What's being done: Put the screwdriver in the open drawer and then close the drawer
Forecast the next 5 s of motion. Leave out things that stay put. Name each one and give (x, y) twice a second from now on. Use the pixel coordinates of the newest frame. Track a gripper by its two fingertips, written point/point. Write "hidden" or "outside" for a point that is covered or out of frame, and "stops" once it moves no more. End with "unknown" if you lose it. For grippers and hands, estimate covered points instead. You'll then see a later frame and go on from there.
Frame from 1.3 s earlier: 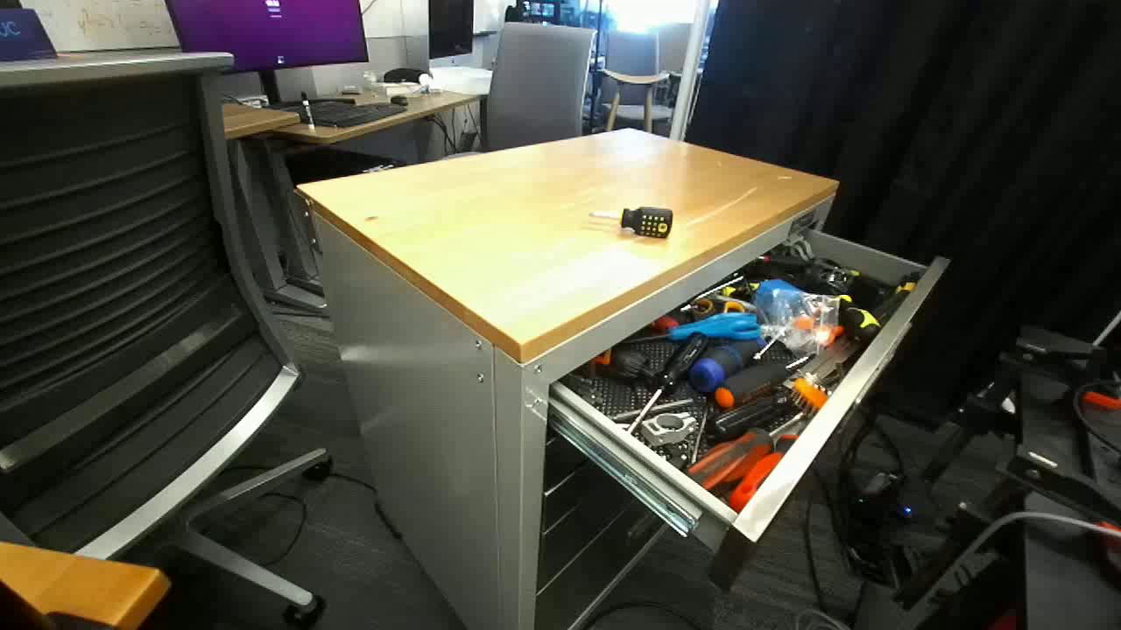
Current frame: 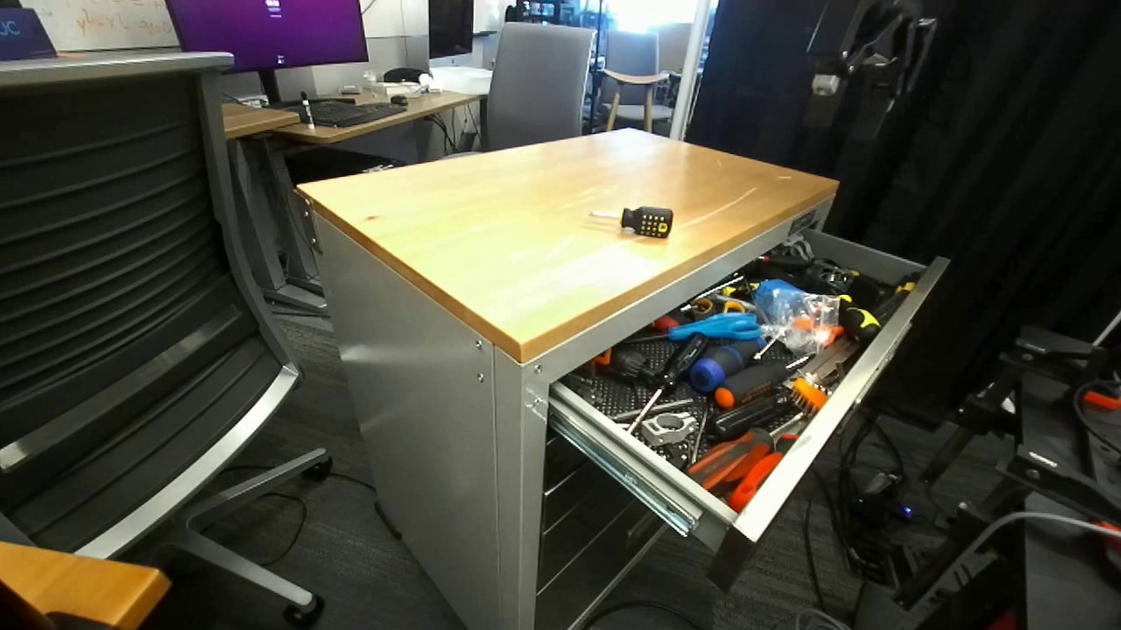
gripper: (859, 140)/(818, 131) (783, 175)/(743, 177) (756, 172)/(714, 187) (766, 151)/(722, 176) (769, 152)/(725, 178) (710, 191)/(668, 229) (686, 191)/(644, 227) (669, 191)/(624, 221) (646, 200)/(593, 219) (634, 208)/(596, 219) (654, 206)/(616, 220)

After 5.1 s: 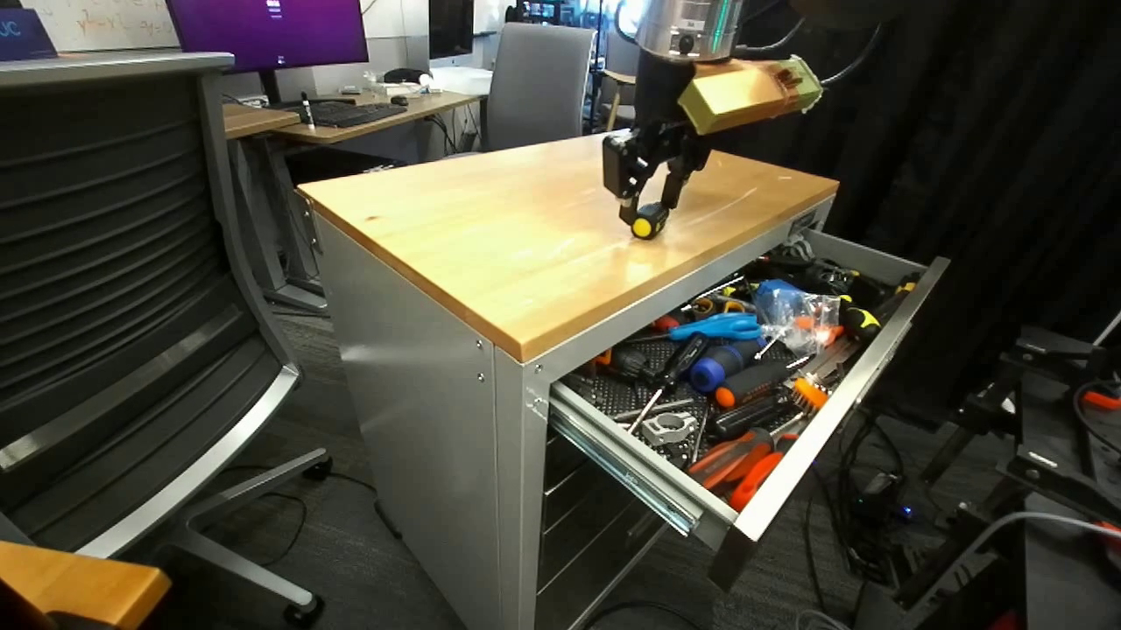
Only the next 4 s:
stubby black and yellow screwdriver: (650, 220) (720, 235) (746, 274) (714, 301) hidden hidden hidden hidden hidden
metal tool drawer: (750, 374) (750, 374) (750, 374) (750, 374) (734, 369) (715, 362) (688, 350) (635, 322) (608, 308)
gripper: (665, 206)/(628, 221) (739, 215)/(705, 238) (788, 226)/(745, 262) (906, 263)/(868, 310) (956, 320)/(940, 362) (911, 347)/(907, 358) (839, 327)/(839, 327) (770, 301)/(770, 302) (733, 282)/(733, 282)

